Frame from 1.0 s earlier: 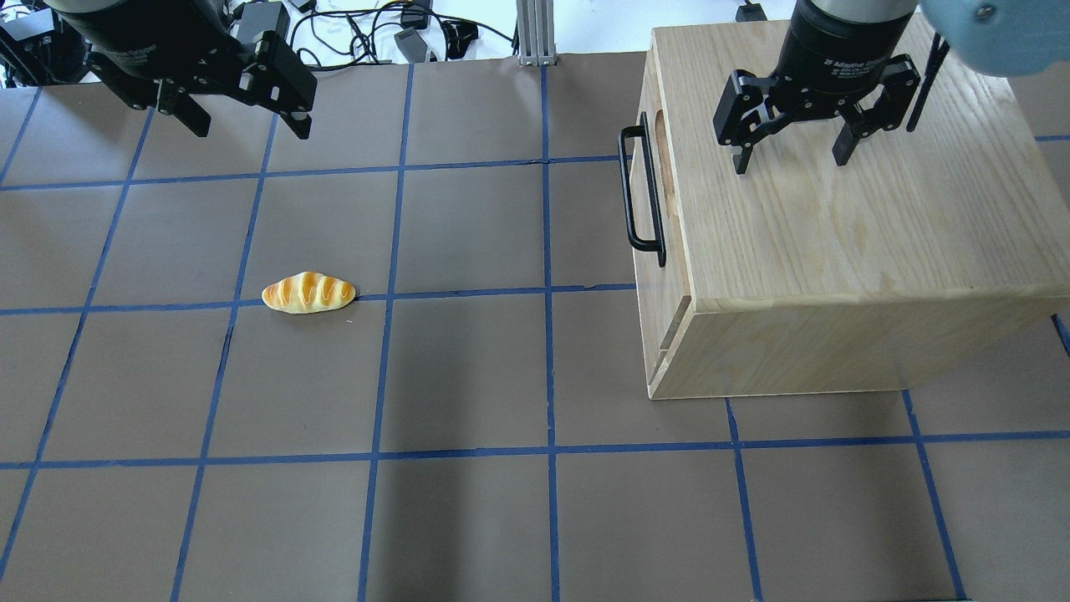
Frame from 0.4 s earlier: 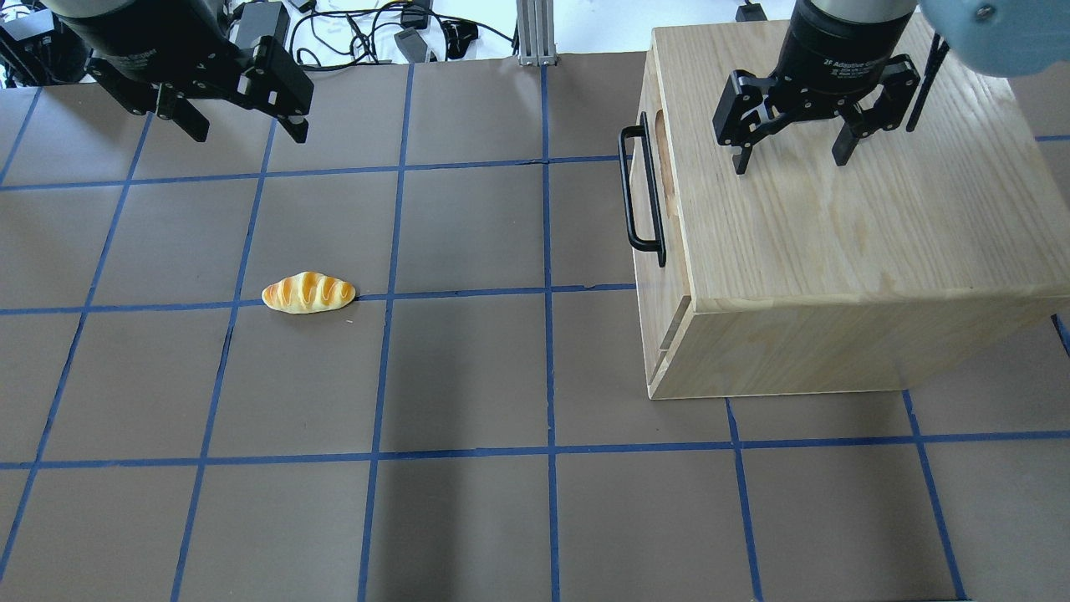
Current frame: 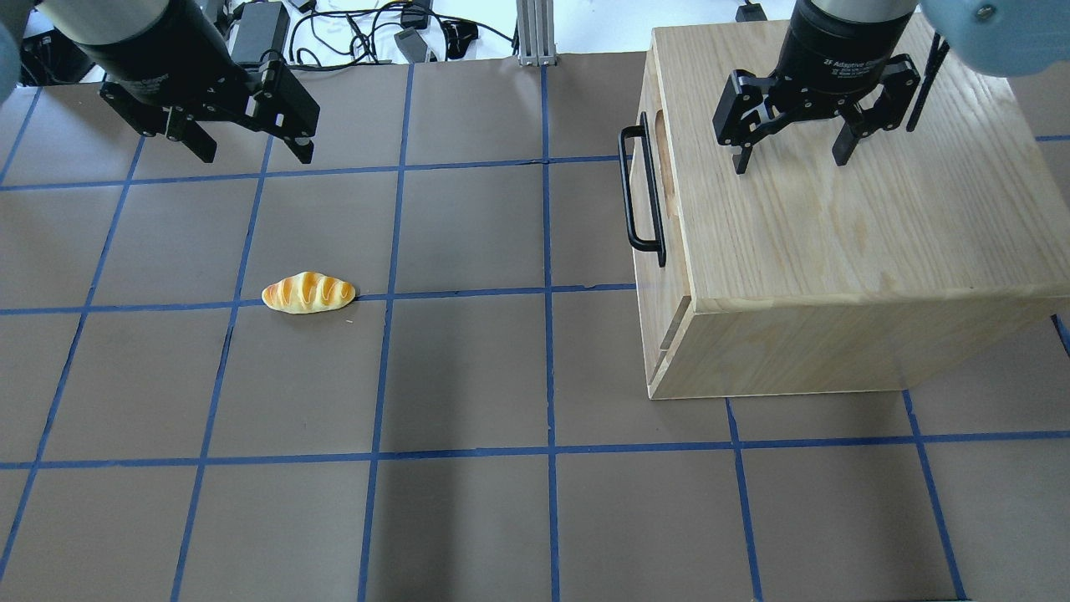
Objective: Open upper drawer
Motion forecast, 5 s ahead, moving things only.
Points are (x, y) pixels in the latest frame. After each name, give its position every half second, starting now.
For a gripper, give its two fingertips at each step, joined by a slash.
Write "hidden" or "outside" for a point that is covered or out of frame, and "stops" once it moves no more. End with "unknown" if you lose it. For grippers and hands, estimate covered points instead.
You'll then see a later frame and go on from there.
wooden upper drawer with black handle: (772, 199) (772, 199) (772, 199) (772, 199) (772, 199) (772, 199) (771, 199) (766, 199) (760, 199) (745, 200) (723, 201)
robot's left gripper: (216, 153)/(306, 154) (215, 169)/(303, 170) (258, 160)/(341, 145) (415, 155)/(486, 125) (527, 168)/(594, 131) (565, 187)/(632, 155) (573, 199)/(640, 170) (568, 214)/(635, 188) (558, 216)/(625, 195) (543, 213)/(611, 196) (515, 203)/(582, 188)

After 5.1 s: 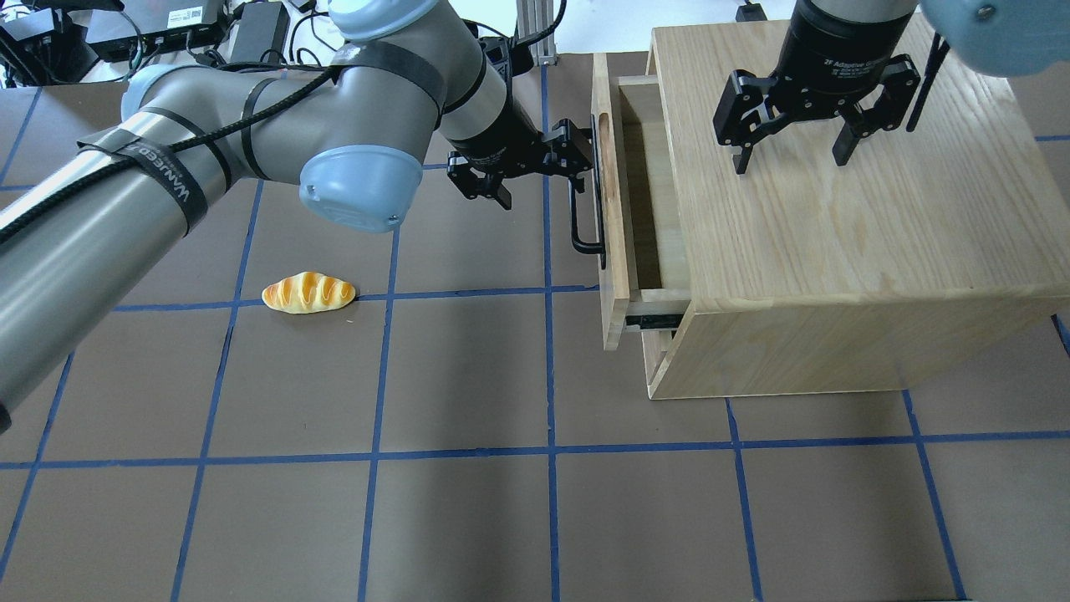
wooden upper drawer with black handle: (719, 201) (688, 202) (659, 203) (631, 203) (603, 204) (577, 205) (568, 206) stops
robot's left gripper: (512, 203)/(578, 187) (485, 202)/(550, 186) (453, 198)/(518, 182) (432, 202)/(497, 186) (405, 201)/(469, 183) (377, 203)/(441, 187) (362, 200)/(428, 182) (274, 187)/(353, 174) (188, 182)/(282, 179) (181, 178)/(278, 176) (178, 179)/(274, 176)

